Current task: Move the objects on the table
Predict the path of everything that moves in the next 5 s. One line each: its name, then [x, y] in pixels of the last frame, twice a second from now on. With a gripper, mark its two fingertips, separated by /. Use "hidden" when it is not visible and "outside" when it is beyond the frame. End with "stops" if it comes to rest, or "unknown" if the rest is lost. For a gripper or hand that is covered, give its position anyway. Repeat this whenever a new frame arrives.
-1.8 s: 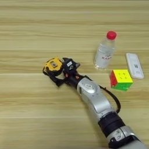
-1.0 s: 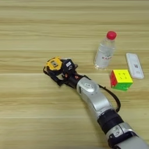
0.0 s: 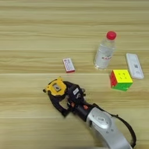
yellow and black tape measure: [57, 89] [56, 99] [57, 100] stops
small red and white box: [69, 65] [69, 65] [69, 65] [69, 65] [69, 65] [69, 65] [69, 65] [69, 65] [69, 65] [68, 64] [71, 54]
black two-finger gripper: [48, 92]/[63, 81] [48, 102]/[63, 90] [48, 101]/[66, 85] [56, 73]/[76, 59] [61, 58]/[81, 49] [60, 64]/[79, 55] [61, 67]/[78, 59] [61, 68]/[77, 61] [61, 69]/[75, 62] [64, 67]/[73, 62] [68, 58]/[76, 53]

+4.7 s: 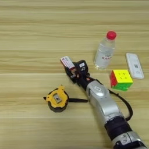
small red and white box: [68, 63] [74, 48] [110, 46] [146, 45] [147, 60] [148, 67] stops
black two-finger gripper: [65, 67]/[72, 62] [71, 52]/[79, 47] [107, 50]/[114, 46] [143, 47]/[148, 45] [144, 62]/[148, 60] [145, 68]/[148, 66] [142, 67]/[148, 65] [133, 61]/[145, 59] [121, 55]/[140, 52] [109, 48]/[134, 45] [96, 54]/[118, 50]

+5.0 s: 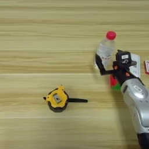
clear water bottle with red cap: [105, 51] [104, 51] [96, 52] [73, 53] [63, 53] stops
black two-finger gripper: [96, 54]/[118, 50] [92, 51]/[111, 49] [85, 51]/[102, 48] [65, 52]/[80, 48] [54, 53]/[69, 48] [52, 54]/[71, 48] [55, 60]/[74, 53] [65, 65]/[86, 57] [87, 66]/[110, 61] [102, 67]/[127, 65] [105, 70]/[129, 69]

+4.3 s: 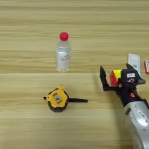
Rubik's cube: [121, 80] [121, 80] [121, 80] [121, 80] [119, 79] [112, 75] [97, 66] [87, 60] stops
black two-finger gripper: [101, 66]/[126, 64] [104, 69]/[128, 68] [106, 72]/[130, 72] [108, 75]/[132, 76] [109, 77]/[129, 77] [104, 74]/[121, 73] [89, 65]/[105, 63] [80, 61]/[95, 57] [78, 61]/[98, 57] [87, 59]/[108, 56] [114, 56]/[140, 57]

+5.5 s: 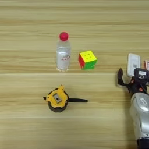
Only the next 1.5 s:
black two-finger gripper: [121, 68]/[144, 70] [120, 68]/[143, 70] [120, 67]/[142, 69] [122, 66]/[140, 68]

